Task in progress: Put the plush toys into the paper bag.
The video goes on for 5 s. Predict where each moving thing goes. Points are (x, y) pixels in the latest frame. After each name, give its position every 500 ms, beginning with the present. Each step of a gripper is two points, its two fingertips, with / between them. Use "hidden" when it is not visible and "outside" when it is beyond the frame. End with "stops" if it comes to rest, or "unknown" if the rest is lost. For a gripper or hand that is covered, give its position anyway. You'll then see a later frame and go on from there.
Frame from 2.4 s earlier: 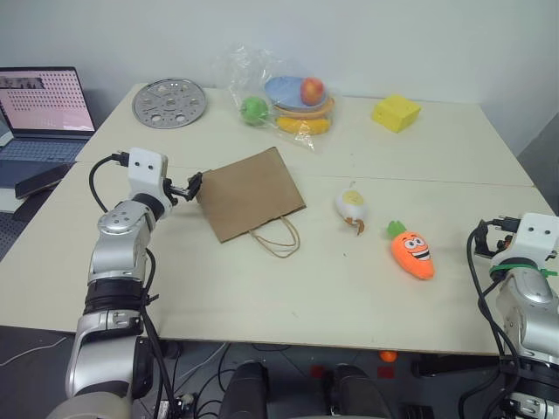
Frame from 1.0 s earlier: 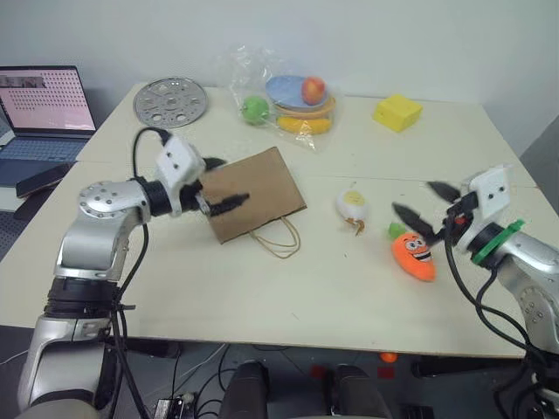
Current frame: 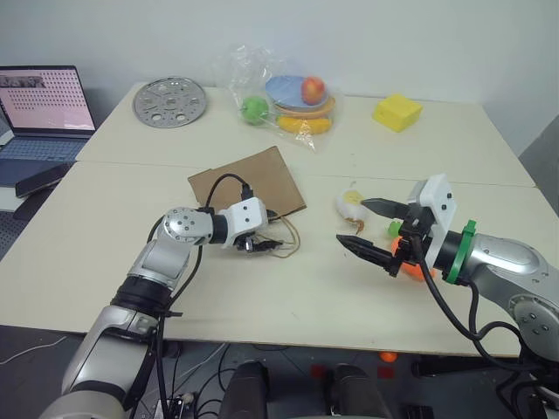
brown paper bag: (250, 193) (248, 188) (250, 186) (249, 194) (245, 182) (245, 182) (252, 176) stops
orange carrot plush toy: (411, 251) (411, 251) (409, 251) (406, 251) (401, 248) (400, 248) hidden (400, 248) (398, 246) (384, 228) (368, 207)
white and yellow egg plush toy: (351, 207) (351, 207) hidden (345, 206) (341, 205) (338, 204) hidden (339, 204) (337, 204) stops
left gripper: (284, 243)/(278, 214) (271, 207)/(268, 199) (272, 179)/(270, 174) (276, 170)/(274, 165) (255, 94)/(252, 89) (243, 92)/(240, 87) (259, 127)/(256, 123) (264, 141)/(262, 137) (265, 142)/(264, 138) stops
right gripper: (336, 236)/(361, 203) (336, 233)/(361, 202) (305, 206)/(315, 195) (253, 205)/(258, 200) (256, 212)/(261, 207) (261, 213)/(266, 208) (276, 181)/(280, 175) (369, 217)/(398, 204) (388, 259)/(423, 249) (384, 251)/(407, 243) (381, 230)/(388, 224)

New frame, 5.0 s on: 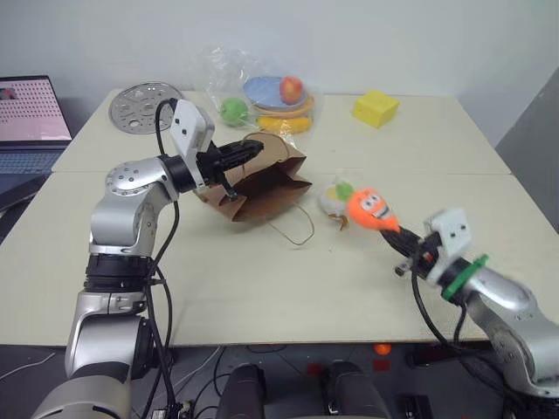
brown paper bag: (252, 176) (254, 174) (255, 177) (259, 178) (259, 181) (260, 180) stops
orange carrot plush toy: (368, 207) (294, 187) (255, 185) (258, 190) (255, 194) stops
white and yellow egg plush toy: (334, 203) (337, 202) (336, 202) hidden (334, 202) (336, 202) (328, 197) (291, 188) (273, 180) (276, 185) (278, 187)
left gripper: (264, 146)/(261, 141) (272, 145)/(269, 140) (278, 146)/(275, 142) (278, 149)/(276, 145) (278, 152)/(276, 147) stops
right gripper: (381, 230)/(388, 224) (304, 205)/(311, 199) (264, 196)/(273, 187) (278, 203)/(301, 184) (327, 215)/(349, 205) (330, 213)/(342, 209) (332, 210)/(338, 207) (296, 197)/(301, 193) (277, 186)/(285, 177) (279, 200)/(293, 178) (279, 229)/(307, 209)

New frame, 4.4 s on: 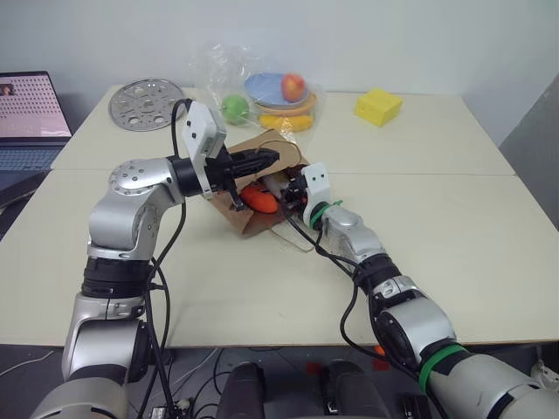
brown paper bag: (261, 182) (263, 182) (263, 182) (263, 182) (272, 178) (281, 179) (286, 181) (286, 181) (286, 181) (289, 181) (296, 185)
left gripper: (279, 156)/(278, 152) (279, 156)/(277, 151) (280, 156)/(279, 152) (279, 155)/(277, 151) (300, 98)/(297, 94) (284, 116)/(277, 108) (257, 152)/(242, 135) (248, 177)/(223, 150) (268, 185)/(246, 163) (275, 184)/(262, 172) (277, 183)/(272, 179)
right gripper: (279, 194)/(291, 172) (279, 223)/(304, 203) (267, 262)/(289, 238) (286, 244)/(290, 239) (301, 161)/(305, 153) (282, 163)/(293, 148) (266, 169)/(288, 139) (273, 166)/(302, 125) (285, 187)/(310, 146) (291, 200)/(316, 159) (306, 211)/(329, 170)

